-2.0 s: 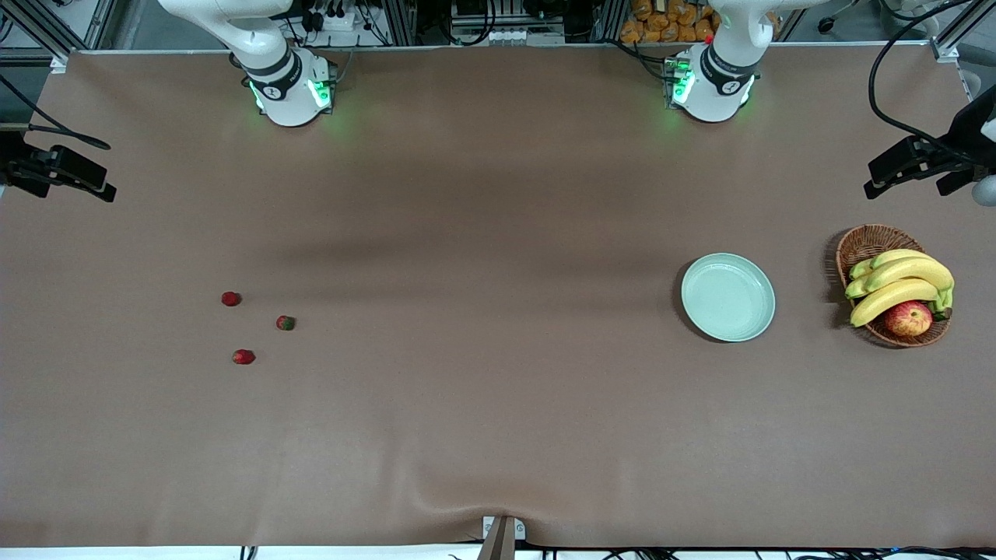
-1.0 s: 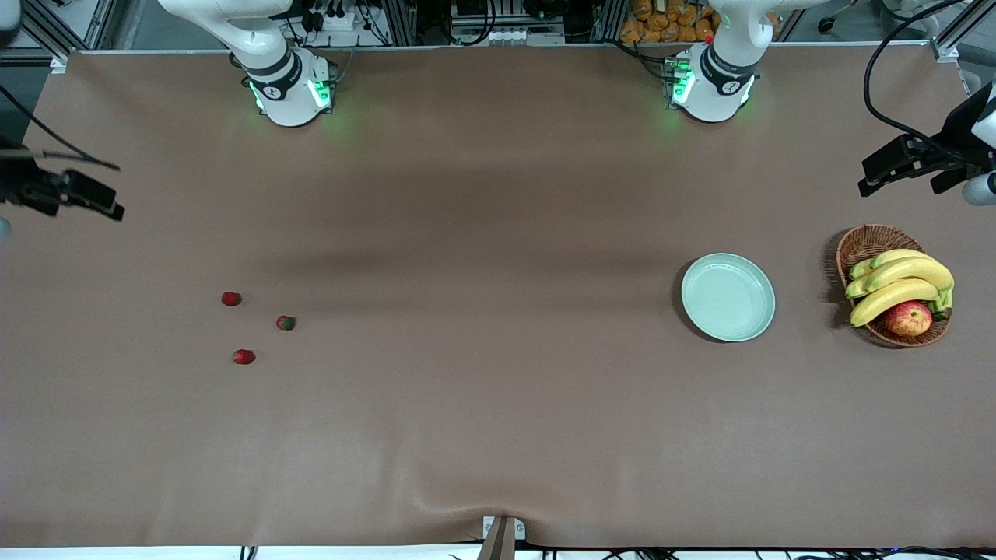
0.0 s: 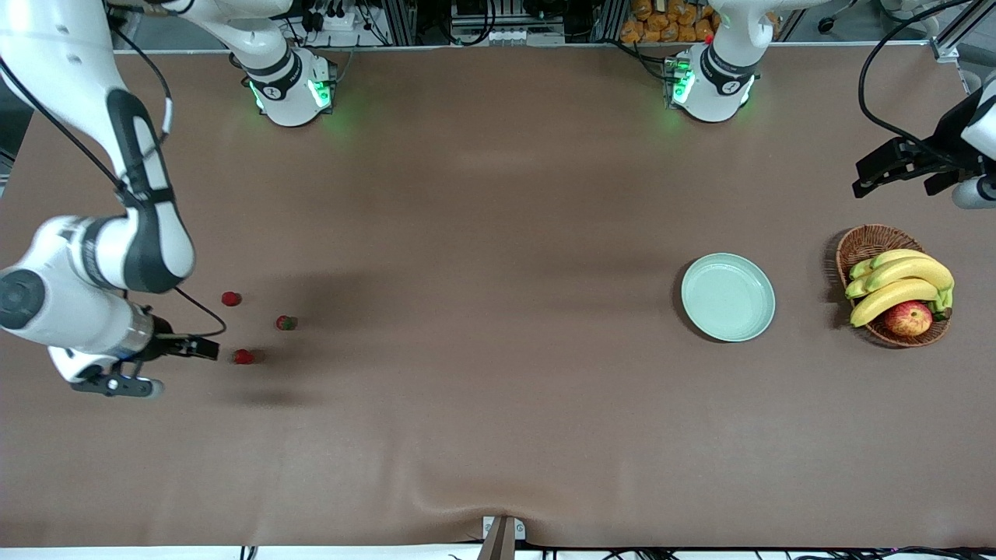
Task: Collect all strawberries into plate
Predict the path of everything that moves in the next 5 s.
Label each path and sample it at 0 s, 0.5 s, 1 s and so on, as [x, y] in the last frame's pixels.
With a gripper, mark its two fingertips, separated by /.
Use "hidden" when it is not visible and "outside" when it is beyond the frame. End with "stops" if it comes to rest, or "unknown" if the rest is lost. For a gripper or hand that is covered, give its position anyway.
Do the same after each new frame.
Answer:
red strawberry: [243, 356] [243, 356] [243, 356] hidden hidden hidden hidden hidden hidden [526, 327] hidden
robot's left gripper: [857, 193]/[922, 189] [837, 196]/[903, 194] [803, 219]/[866, 220] [792, 234]/[854, 236] [787, 235]/[848, 238] [754, 245]/[812, 244] [678, 259]/[731, 251] [618, 284]/[663, 266] [584, 293]/[622, 267] [546, 319]/[573, 287] [520, 335]/[541, 306]
robot's right gripper: [166, 350]/[211, 355] [199, 366]/[240, 370] [219, 363]/[252, 366] [236, 358]/[253, 359] [281, 370]/[298, 371] [429, 332]/[446, 332] [496, 307]/[513, 304] [513, 323]/[530, 320] [495, 333]/[534, 328] [389, 363]/[426, 370] [274, 344]/[308, 352]

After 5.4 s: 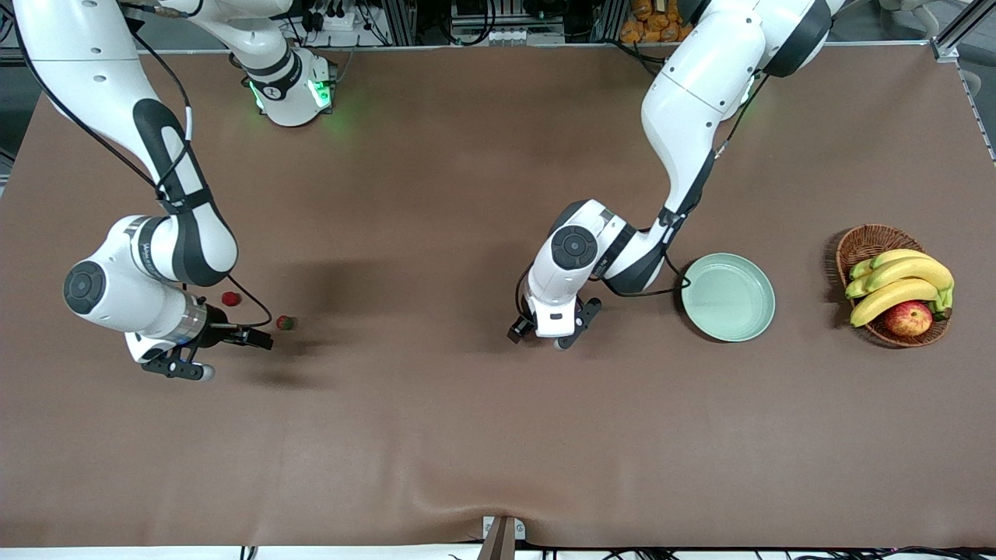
strawberry with green top: [285, 322] [285, 322] [285, 322] hidden hidden hidden hidden hidden [509, 320] [509, 320] hidden
robot's left gripper: [519, 335]/[538, 311] [524, 330]/[534, 318] [545, 337]/[556, 323] [650, 300]/[667, 291] [715, 292]/[732, 288] [711, 298]/[744, 289] [669, 300]/[710, 286] [612, 304]/[648, 285] [581, 316]/[613, 293] [513, 323]/[539, 294] [505, 330]/[524, 304]
robot's right gripper: [231, 338]/[268, 345] [241, 329]/[277, 335] [259, 325]/[292, 333] [269, 326]/[288, 329] [278, 327]/[289, 329] [356, 334]/[369, 334] [466, 330]/[478, 330] [504, 322]/[522, 323] [432, 347]/[464, 359] [257, 342]/[295, 356] [186, 327]/[225, 336]

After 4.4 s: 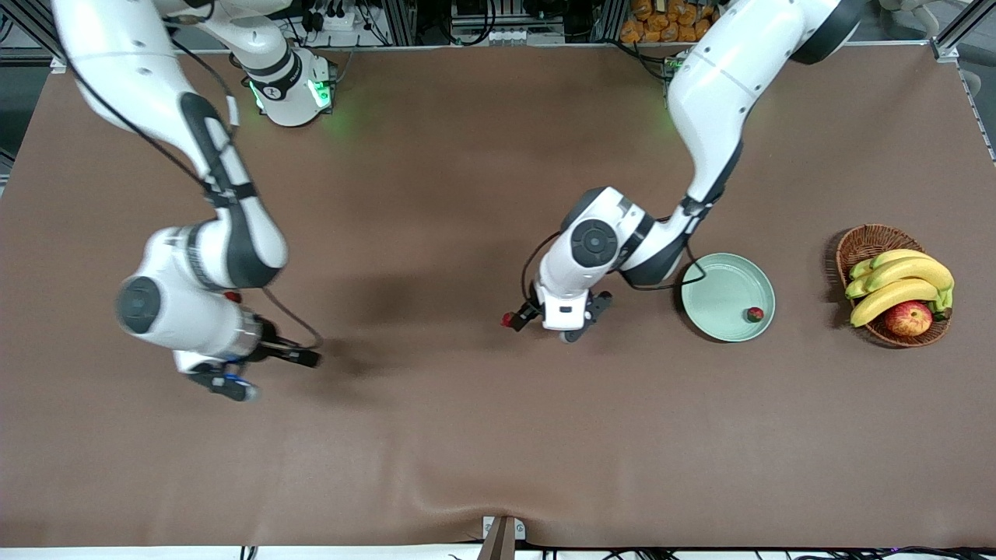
strawberry with green top: [509, 320] hidden hidden hidden hidden hidden hidden hidden [728, 306] stops
red strawberry: [230, 299] [230, 299] [230, 299] [230, 299] hidden hidden hidden hidden [509, 320] stops
robot's left gripper: [521, 322]/[547, 293] [505, 329]/[525, 303] [508, 325]/[517, 313] [525, 336]/[534, 325] [635, 313]/[647, 304] [687, 300]/[701, 293] [717, 294]/[732, 289] [700, 299]/[740, 287] [629, 294]/[667, 277] [570, 303]/[604, 282] [533, 316]/[565, 293]
robot's right gripper: [279, 346]/[315, 360] [195, 330]/[234, 339] [192, 319]/[233, 324] [198, 305]/[238, 309] [211, 295]/[233, 297] [242, 322]/[256, 322] [408, 326]/[421, 327] [490, 311]/[502, 313] [503, 317]/[515, 320] [494, 322]/[518, 329] [405, 331]/[442, 349]

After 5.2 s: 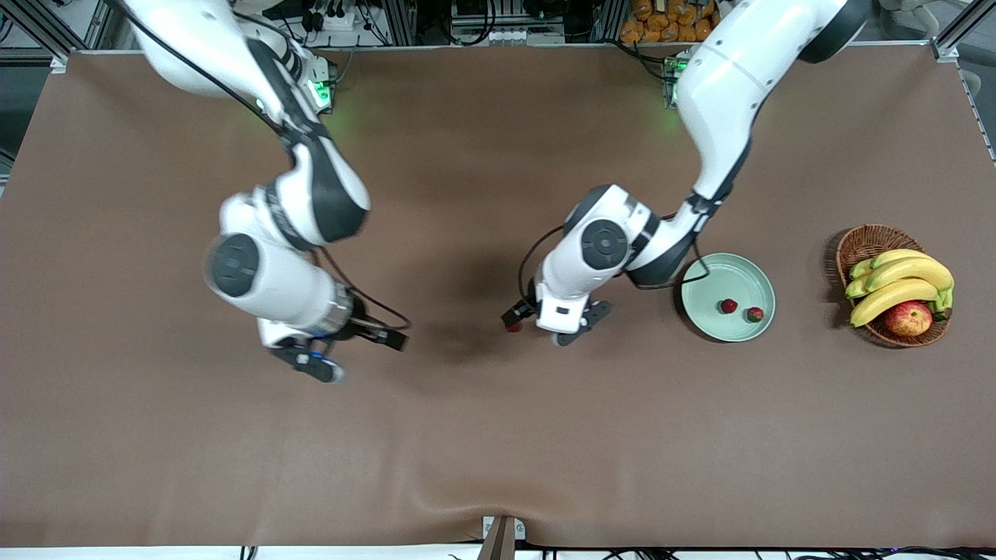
red strawberry: [512, 324] hidden hidden hidden hidden hidden hidden [703, 275] stops
robot's left gripper: [513, 319]/[544, 296] [500, 327]/[526, 307] [501, 327]/[522, 312] [508, 326]/[519, 319] [548, 333]/[559, 324] [635, 303]/[649, 297] [695, 292]/[709, 287] [704, 302]/[741, 293] [745, 292]/[797, 277] [783, 256]/[843, 239] [817, 211]/[881, 203]
robot's right gripper: [360, 325]/[400, 343] [218, 284]/[262, 299] [88, 242]/[143, 251] [16, 221]/[80, 225] [11, 217]/[76, 221] [9, 212]/[75, 215] [20, 192]/[81, 194] [18, 192]/[82, 194] [25, 194]/[90, 194] [27, 194]/[92, 194] [27, 186]/[91, 185]

